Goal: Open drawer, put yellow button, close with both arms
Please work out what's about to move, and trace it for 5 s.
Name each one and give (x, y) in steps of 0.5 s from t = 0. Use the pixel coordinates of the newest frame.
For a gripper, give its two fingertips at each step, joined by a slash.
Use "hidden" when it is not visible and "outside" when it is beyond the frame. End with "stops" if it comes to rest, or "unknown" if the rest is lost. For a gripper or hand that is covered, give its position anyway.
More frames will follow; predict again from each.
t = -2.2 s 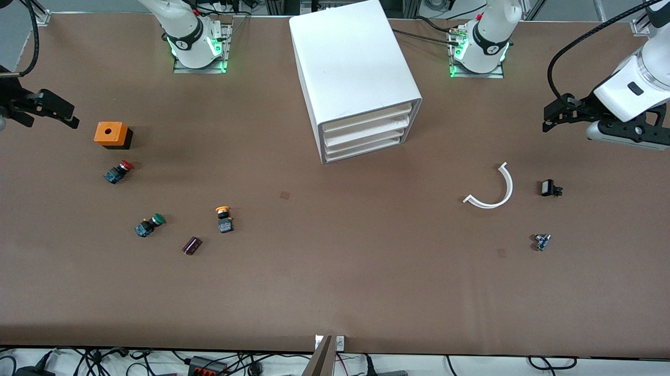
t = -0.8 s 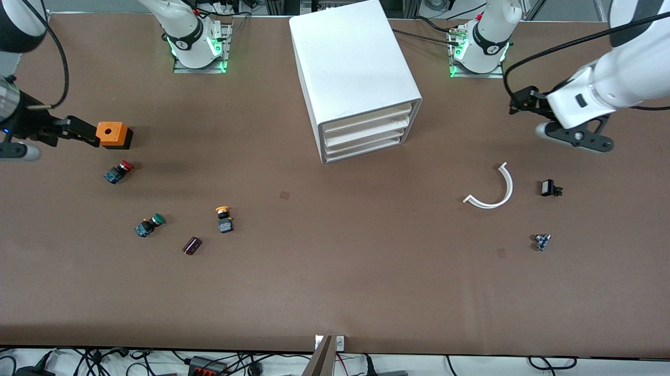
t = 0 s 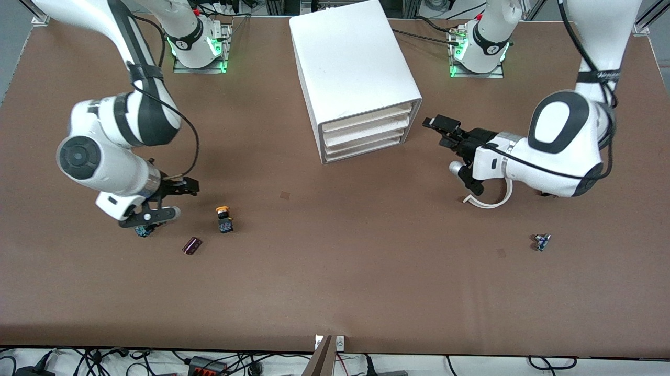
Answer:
yellow push button: (224, 218) (224, 218) (224, 218) (224, 218) (224, 218) (224, 219) (223, 220) (221, 221) (209, 206) (245, 193) (300, 172)
white drawer: (364, 114) (364, 114) (364, 114) (365, 114) (365, 116) (367, 119) (373, 128) (378, 137) stops
robot's left gripper: (424, 122)/(439, 140) (402, 124)/(407, 143) (387, 112)/(392, 128) (382, 109)/(385, 121) (378, 109)/(379, 113) (376, 111)/(377, 115) (380, 125)/(381, 129) (396, 154)/(397, 158) (404, 160)/(409, 173) (435, 163)/(452, 177) (470, 173)/(502, 186)
robot's right gripper: (160, 199)/(192, 193) (183, 206)/(212, 201) (196, 219)/(225, 213) (205, 227)/(232, 219) (210, 226)/(236, 218) (213, 226)/(236, 220) (219, 227)/(231, 224) (213, 233)/(226, 229) (201, 220)/(215, 215) (245, 212)/(260, 205) (310, 183)/(325, 177)

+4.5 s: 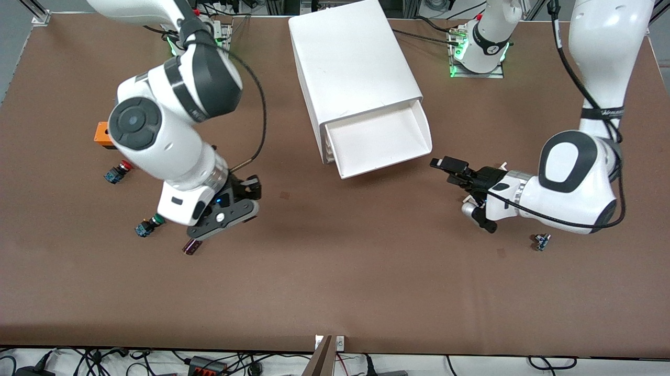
yellow push button: (240, 195) (295, 174) (350, 152) (372, 142) stops
robot's left gripper: (432, 162)/(447, 177) (468, 172)/(499, 185) (487, 185)/(521, 188) (489, 190)/(522, 190) (486, 190)/(519, 189) (484, 185)/(517, 185) (484, 185)/(517, 184) (483, 185)/(516, 184) (451, 187)/(484, 183) (419, 196)/(450, 188) (388, 190)/(419, 183)
robot's right gripper: (239, 213)/(254, 207) (306, 185)/(321, 179) (342, 163)/(357, 158) (363, 152)/(377, 148) (362, 146)/(376, 142) (363, 149)/(376, 145) (364, 150)/(379, 147) (360, 151)/(394, 143) (301, 186)/(339, 183) (179, 221)/(218, 219) (90, 217)/(130, 218)

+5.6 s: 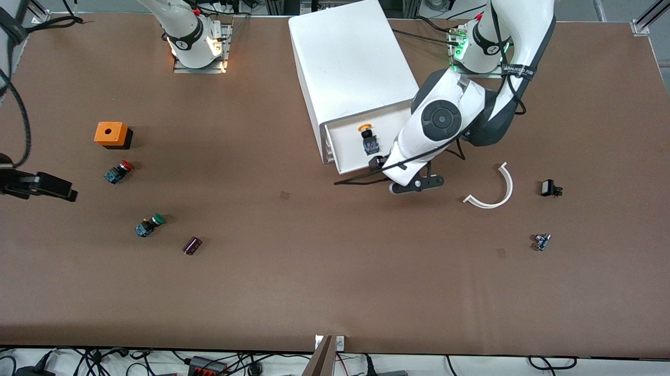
white drawer: (375, 135) (371, 126) (366, 118) stops
robot's left gripper: (377, 168)/(407, 163) (358, 141)/(387, 135) (354, 134)/(384, 128) (356, 135)/(385, 129) (397, 159)/(429, 156) (460, 167)/(497, 165) (538, 149)/(580, 155) (554, 134)/(597, 143) stops
robot's right gripper: (29, 193)/(71, 196) (1, 163)/(45, 166) (12, 153)/(55, 155) (27, 137)/(69, 139) (29, 131)/(71, 131) stops

